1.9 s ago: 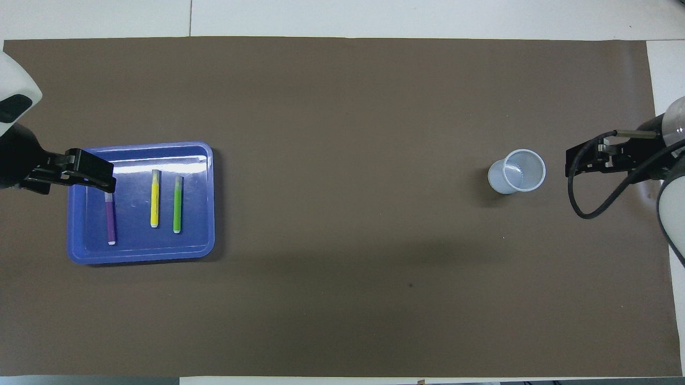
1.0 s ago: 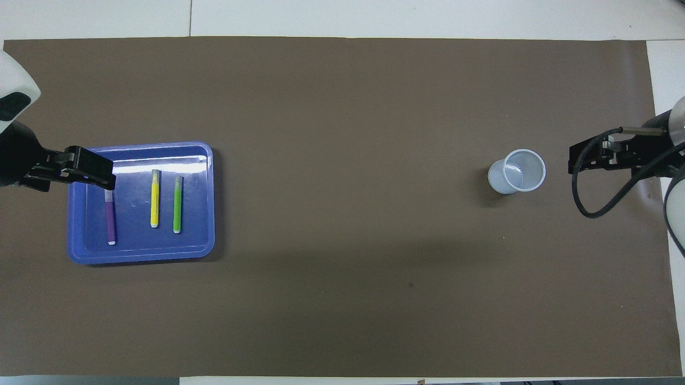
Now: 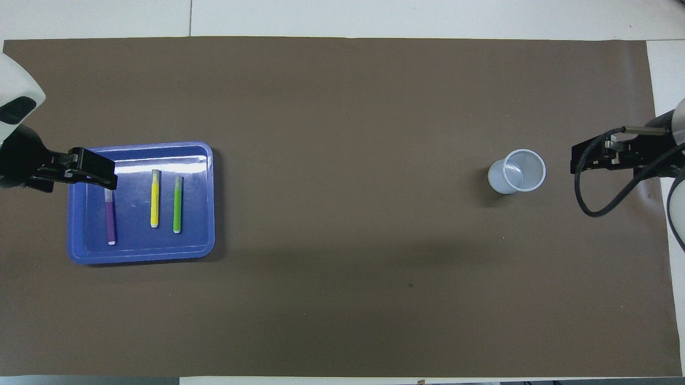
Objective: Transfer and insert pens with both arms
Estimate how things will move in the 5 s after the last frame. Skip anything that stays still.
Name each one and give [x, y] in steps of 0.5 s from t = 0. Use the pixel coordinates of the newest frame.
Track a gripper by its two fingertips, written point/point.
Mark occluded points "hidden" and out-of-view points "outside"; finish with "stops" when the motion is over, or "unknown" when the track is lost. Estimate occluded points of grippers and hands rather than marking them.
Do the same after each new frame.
purple pen: [110, 216] [110, 216] [110, 216] [110, 216] [110, 216] [110, 216] [110, 216] [106, 213] [112, 202] [175, 184] [258, 179]
robot's left gripper: [110, 182]/[50, 185] [96, 197]/[46, 202] [113, 207]/[73, 208] [123, 208]/[86, 209] [125, 208]/[92, 207] [123, 205]/[97, 205] [115, 203]/[107, 203] [114, 203]/[107, 203] [110, 188]/[103, 190] [174, 164]/[168, 170] [253, 170]/[249, 180]
robot's right gripper: [637, 172]/[576, 166] [637, 172]/[577, 166] [637, 172]/[577, 166] [637, 172]/[577, 166] [638, 172]/[577, 166] [638, 172]/[577, 166] [638, 172]/[577, 166] [635, 172]/[575, 167] [635, 172]/[575, 167] [629, 172]/[569, 168] [584, 176]/[530, 171]

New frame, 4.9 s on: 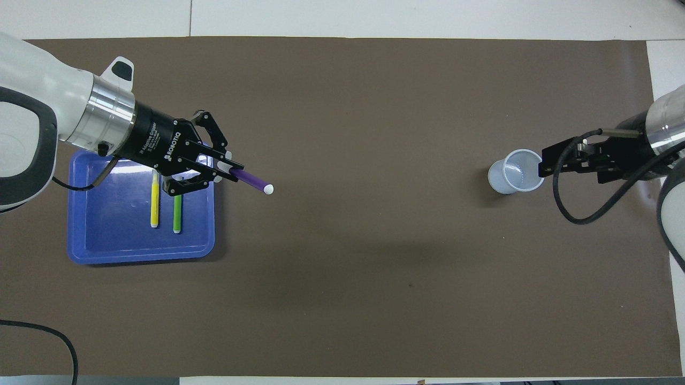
purple pen: [245, 178] [324, 185] [357, 186] [377, 187] [381, 186] [381, 185] [380, 182] [387, 180] [459, 171] [526, 166] [539, 166]
robot's left gripper: [240, 167]/[236, 176] [314, 180]/[312, 190] [352, 191]/[352, 200] [365, 189]/[367, 199] [366, 185]/[368, 195] [366, 184]/[368, 194] [365, 181]/[367, 191] [357, 162]/[364, 191] [326, 141]/[342, 192] [266, 147]/[269, 199] [221, 176]/[201, 220]
robot's right gripper: [597, 175]/[541, 170] [522, 165]/[476, 150] [446, 182]/[397, 160] [412, 182]/[365, 161] [411, 187]/[363, 167] [406, 186]/[366, 169] [389, 180]/[379, 176] [397, 177]/[387, 174] [465, 164]/[456, 162] [545, 158]/[535, 159] [557, 159]/[548, 161]

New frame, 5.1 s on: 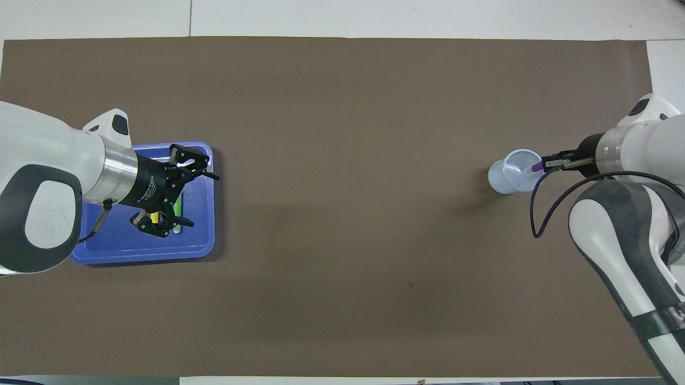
purple pen: [541, 166] [532, 176] [526, 177] [520, 172] stops
yellow pen: [155, 199] [155, 199] [155, 199] [155, 199] [155, 199] [155, 199] [149, 199] [149, 199] [143, 194] [150, 188] [186, 176]
robot's left gripper: [214, 177]/[191, 220] [174, 196]/[129, 211] [163, 185]/[120, 186] [165, 184]/[127, 183] [158, 189]/[127, 188] [160, 195]/[133, 194] [154, 195]/[144, 194] [152, 195]/[146, 194] [147, 190]/[140, 190] [147, 179]/[140, 181] [186, 167]/[181, 173]
robot's right gripper: [554, 160]/[546, 161] [546, 169]/[538, 171] [539, 174]/[530, 176] [561, 166]/[523, 174] [595, 153]/[547, 162] [609, 153]/[553, 157] [599, 160]/[543, 160] stops

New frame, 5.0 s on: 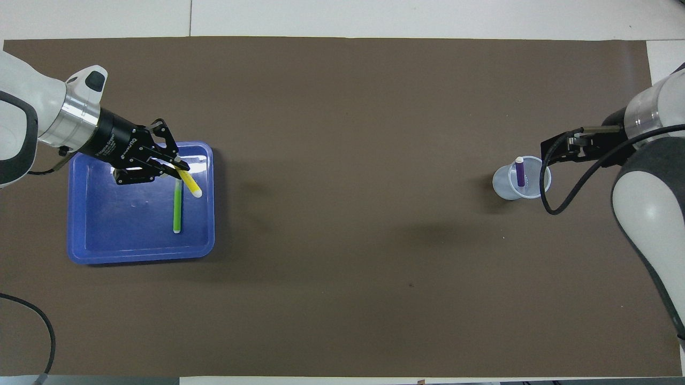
yellow pen: [185, 176] [247, 171] [299, 169] [349, 183] [346, 182] [347, 179] [349, 175] [355, 173] [426, 171] [509, 173] [533, 173]
robot's left gripper: [186, 167]/[180, 173] [248, 166]/[244, 174] [298, 164]/[296, 174] [345, 179]/[344, 188] [347, 175]/[347, 184] [348, 173]/[348, 182] [347, 169]/[348, 178] [343, 155]/[346, 184] [317, 132]/[324, 185] [277, 137]/[276, 187] [227, 141]/[214, 187]
robot's right gripper: [603, 160]/[547, 159] [554, 164]/[506, 155] [458, 172]/[413, 147] [409, 188]/[364, 161] [388, 195]/[342, 169] [384, 186]/[345, 163] [365, 172]/[357, 167] [369, 170]/[361, 165] [433, 163]/[425, 162] [532, 165]/[524, 167] [549, 163]/[540, 166]

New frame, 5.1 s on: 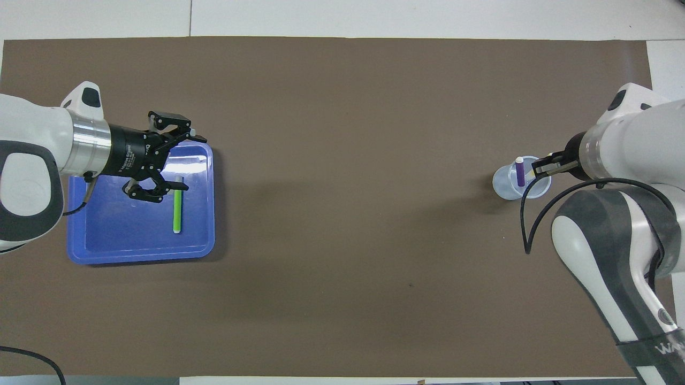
yellow pen: [535, 172] [541, 171] [533, 169] [523, 172] stops
green pen: [178, 204] [178, 204] [178, 204] [178, 204] [178, 204] [173, 205] [167, 204] [162, 193] [197, 171] [253, 161] [309, 167]
robot's left gripper: [203, 140]/[188, 183] [163, 165]/[129, 188] [180, 192]/[142, 193] [189, 198]/[156, 194] [190, 197]/[166, 194] [179, 195]/[173, 194] [173, 193]/[167, 193] [158, 179]/[151, 180] [197, 155]/[191, 161] [246, 151]/[243, 160] [313, 162]/[312, 171]
robot's right gripper: [553, 160]/[544, 163] [557, 159]/[549, 162] [553, 161]/[541, 165] [580, 151]/[535, 166] [599, 162]/[548, 169] [611, 163]/[556, 164] [591, 166]/[536, 164] [596, 166]/[540, 163] [596, 166]/[540, 163] [595, 165]/[540, 161] [574, 158]/[518, 156]

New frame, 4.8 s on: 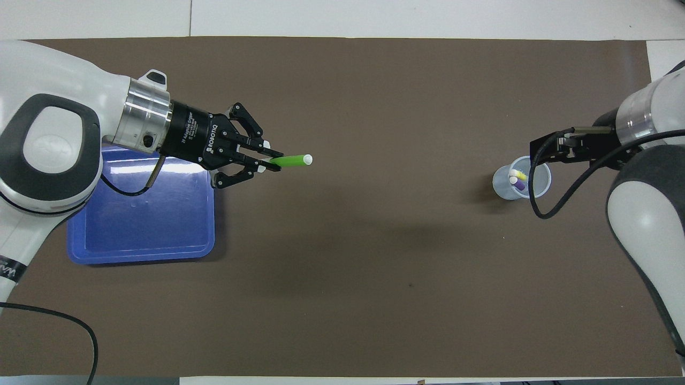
green pen: [286, 161] [335, 173] [376, 182] [376, 179] [376, 179] [376, 179] [375, 176] [376, 174] [376, 173] [396, 171] [467, 174]
robot's left gripper: [278, 156]/[276, 165] [352, 176]/[352, 185] [366, 180]/[368, 189] [367, 177]/[368, 185] [367, 176]/[369, 185] [368, 175]/[369, 184] [367, 172]/[368, 181] [366, 171]/[368, 180] [366, 170]/[368, 180] [352, 143]/[364, 192] [327, 127]/[342, 177]
robot's right gripper: [591, 161]/[536, 159] [547, 162]/[491, 157] [476, 182]/[425, 166] [429, 201]/[378, 180] [429, 201]/[378, 180] [427, 200]/[378, 178] [417, 190]/[370, 168] [398, 174]/[377, 164] [390, 168]/[382, 164] [398, 166]/[389, 163] [483, 166]/[474, 168]

